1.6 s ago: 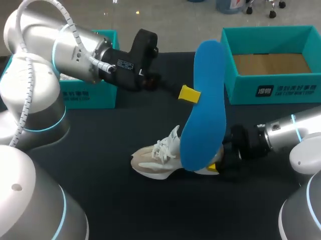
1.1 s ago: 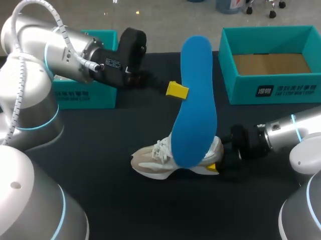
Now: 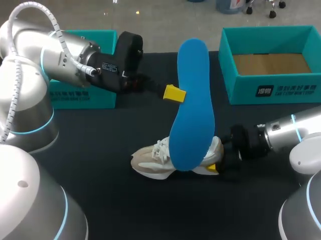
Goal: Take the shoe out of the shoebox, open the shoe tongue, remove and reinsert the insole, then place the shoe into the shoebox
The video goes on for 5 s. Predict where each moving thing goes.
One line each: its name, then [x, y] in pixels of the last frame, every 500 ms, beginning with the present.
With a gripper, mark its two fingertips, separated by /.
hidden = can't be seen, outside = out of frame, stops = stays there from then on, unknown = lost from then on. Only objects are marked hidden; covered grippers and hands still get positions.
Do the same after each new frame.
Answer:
right gripper: [207, 144]/[208, 168] [208, 140]/[209, 163] [210, 135]/[211, 159] [210, 133]/[213, 155] [208, 138]/[213, 158] [207, 140]/[212, 158] [205, 141]/[210, 158] [204, 136]/[208, 151] [199, 127]/[202, 143] [193, 131]/[196, 145] [190, 135]/[192, 147]

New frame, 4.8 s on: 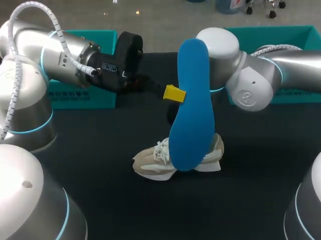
white and beige sneaker: [178, 157] [179, 153] [180, 149] [180, 140] [178, 125] [187, 127] [183, 127] [180, 131] [178, 135] stops
right gripper: [190, 135]/[192, 149] [190, 135]/[192, 145] [190, 136]/[191, 142] [190, 132]/[191, 136] [189, 122]/[191, 126] [191, 126]/[192, 130] [189, 128]/[191, 131] [188, 128]/[191, 133] [187, 128]/[191, 134] [187, 120]/[193, 132] [187, 110]/[197, 129]

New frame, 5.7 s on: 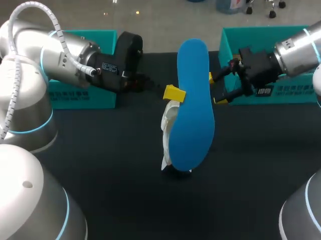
blue and black insole: [193, 107] [193, 107] [190, 103] [188, 98] [186, 93] [183, 87] [184, 83] [183, 85] [184, 82] [192, 83] [203, 81]
left gripper: [185, 97]/[184, 99] [185, 97]/[184, 99] [182, 95]/[182, 96] [180, 94]/[180, 92] [178, 92]/[179, 89] [176, 89]/[176, 86] [177, 86]/[178, 83] [177, 92]/[178, 88] [178, 92]/[180, 88] [186, 92]/[187, 88] [196, 90]/[198, 86]
right gripper: [205, 82]/[214, 101] [220, 67]/[221, 90] [224, 63]/[224, 87] [227, 59]/[226, 85] [231, 56]/[228, 82] [231, 56]/[228, 82] [231, 56]/[228, 82] [230, 56]/[228, 82] [228, 56]/[227, 82] [219, 57]/[218, 82] [214, 63]/[214, 83]

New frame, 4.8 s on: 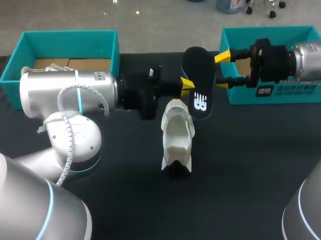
blue and black insole: [200, 82] [208, 80] [209, 82] [207, 86] [205, 90] [203, 92] stops
left gripper: [193, 91]/[195, 86] [202, 89]/[203, 86] [199, 97]/[203, 86] [188, 97]/[200, 81] [177, 97]/[198, 77] [172, 89]/[198, 66] [171, 81]/[203, 64] [173, 74]/[208, 67] [174, 68]/[210, 66] [175, 66]/[211, 66] [175, 69]/[212, 65]
right gripper: [215, 60]/[215, 83] [212, 67]/[213, 82] [211, 73]/[212, 76] [209, 77]/[210, 80] [207, 81]/[208, 84] [205, 82]/[206, 85] [203, 82]/[204, 85] stops

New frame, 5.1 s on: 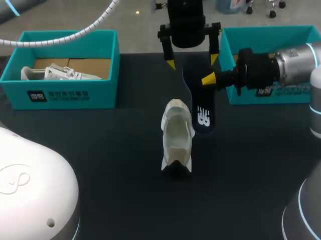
blue and black insole: [201, 91] [203, 91] [205, 90] [207, 92] [207, 88] [209, 86] [208, 86] [205, 86] [204, 87] [204, 89] [202, 92]
left gripper: [176, 70]/[212, 64] [169, 77]/[203, 69] [162, 83]/[192, 68] [162, 90]/[184, 70] [167, 91]/[183, 68] [176, 86]/[184, 71] [185, 83]/[191, 71] [193, 81]/[199, 71] [197, 80]/[201, 73] [201, 80]/[203, 76] [198, 84]/[200, 80]
right gripper: [202, 82]/[203, 85] [204, 82]/[205, 85] [207, 82]/[208, 85] [208, 83]/[209, 86] [208, 77]/[209, 80] [213, 76]/[213, 79] [211, 76]/[211, 79] [207, 76]/[208, 79] [207, 75]/[208, 81] [207, 74]/[208, 83] [219, 73]/[221, 97]

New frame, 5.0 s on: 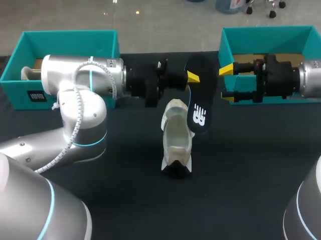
blue and black insole: [202, 92] [199, 94] [199, 94] [199, 94] [199, 94] [199, 94] [197, 95] [192, 98] [187, 102] [181, 108] [177, 113]
left gripper: [198, 84]/[200, 80] [195, 86]/[197, 83] [195, 86]/[197, 83] [195, 86]/[197, 83] [195, 86]/[197, 83] [195, 86]/[197, 83] [194, 88]/[196, 85] [192, 93]/[194, 90] [189, 99]/[190, 96] [184, 108]/[186, 104] [181, 115]/[182, 110]
right gripper: [219, 73]/[221, 97] [226, 74]/[229, 97] [242, 74]/[245, 97] [257, 79]/[265, 100] [273, 85]/[286, 104] [284, 94]/[300, 111] [289, 101]/[305, 118] stops

